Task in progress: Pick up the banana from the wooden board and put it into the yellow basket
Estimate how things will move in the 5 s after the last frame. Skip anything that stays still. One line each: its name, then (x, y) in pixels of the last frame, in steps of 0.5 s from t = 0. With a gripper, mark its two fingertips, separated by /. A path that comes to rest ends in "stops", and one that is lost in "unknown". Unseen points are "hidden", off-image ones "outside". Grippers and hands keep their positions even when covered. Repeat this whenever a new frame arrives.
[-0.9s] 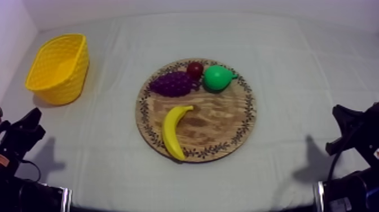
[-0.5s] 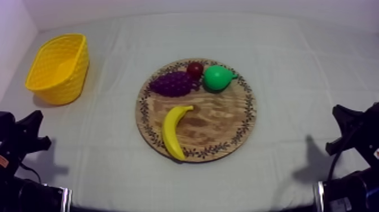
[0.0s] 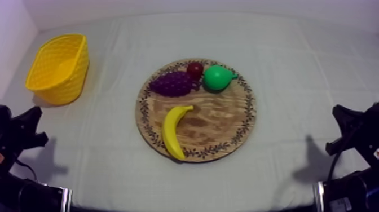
robot's left gripper: (41, 111)/(41, 111) (24, 67)/(24, 67) (66, 62)/(66, 62) (116, 106)/(116, 106) (125, 126)/(127, 126) (121, 126)/(147, 125) (120, 128)/(149, 128) (137, 126)/(171, 128) (156, 129)/(190, 131) (153, 135)/(184, 137) (156, 143)/(174, 146)

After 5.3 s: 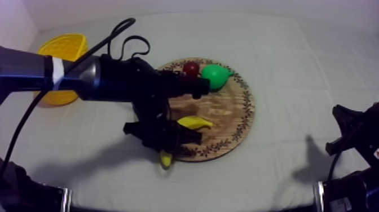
yellow banana: (177, 134) (131, 87) (85, 40) (70, 44) (63, 61) (60, 72) stops
robot's left gripper: (160, 145)/(175, 149) (147, 111)/(163, 113) (82, 57)/(96, 54) (42, 56)/(53, 50) (48, 77)/(59, 72) (50, 84)/(67, 77) (65, 65)/(66, 65) (43, 80)/(43, 80) (34, 113)/(34, 113) stops

